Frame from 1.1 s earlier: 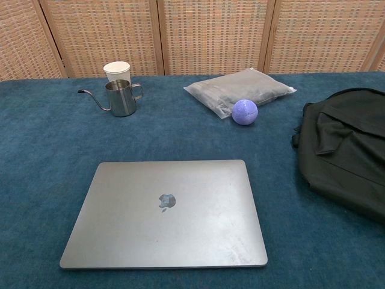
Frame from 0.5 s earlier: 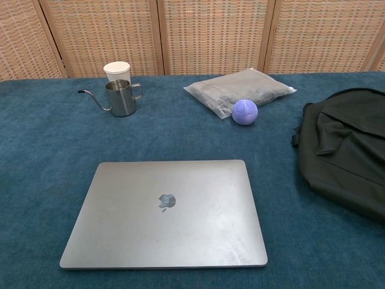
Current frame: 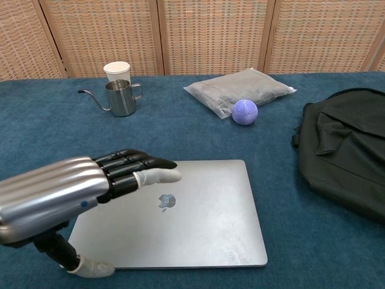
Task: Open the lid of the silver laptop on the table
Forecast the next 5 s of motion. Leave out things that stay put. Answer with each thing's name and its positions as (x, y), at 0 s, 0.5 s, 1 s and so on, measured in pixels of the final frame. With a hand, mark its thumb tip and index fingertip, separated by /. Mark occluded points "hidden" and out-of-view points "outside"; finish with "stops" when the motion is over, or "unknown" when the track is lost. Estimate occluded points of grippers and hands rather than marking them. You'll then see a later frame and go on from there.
silver laptop: (168, 214) (168, 214) (168, 214) (168, 214) (170, 205) (173, 187) (176, 167) (174, 162) (175, 161) (175, 157) (174, 156)
left robot hand: (113, 270)/(180, 176) (144, 276)/(214, 199) (164, 278)/(233, 208) (164, 275)/(232, 205) (167, 256)/(226, 197) (168, 217)/(216, 167) (165, 170)/(203, 125) (166, 144)/(199, 98) (170, 128)/(203, 84) (164, 119)/(196, 74) (162, 117)/(194, 72)
right robot hand: outside outside outside outside outside outside outside outside (375, 146)/(343, 146) (327, 167)/(282, 176) (286, 179)/(249, 188)

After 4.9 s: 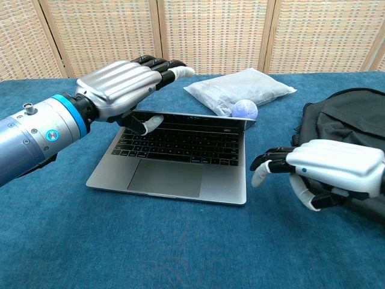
silver laptop: (174, 156) (174, 156) (172, 155) (171, 151) (173, 139) (174, 127) (176, 122) (176, 119) stops
left robot hand: (162, 117)/(194, 72) (160, 117)/(191, 73) (156, 114)/(187, 71) (152, 107)/(181, 64) (140, 85)/(167, 42) (133, 67)/(157, 26) (135, 55)/(158, 16) (132, 45)/(153, 8) (128, 38)/(147, 2) (127, 39)/(144, 2) (124, 31)/(140, 0)
right robot hand: (293, 175)/(254, 185) (268, 186)/(236, 195) (257, 188)/(226, 197) (252, 191)/(219, 198) (255, 192)/(222, 200) (254, 192)/(222, 201) (251, 194)/(219, 203) stops

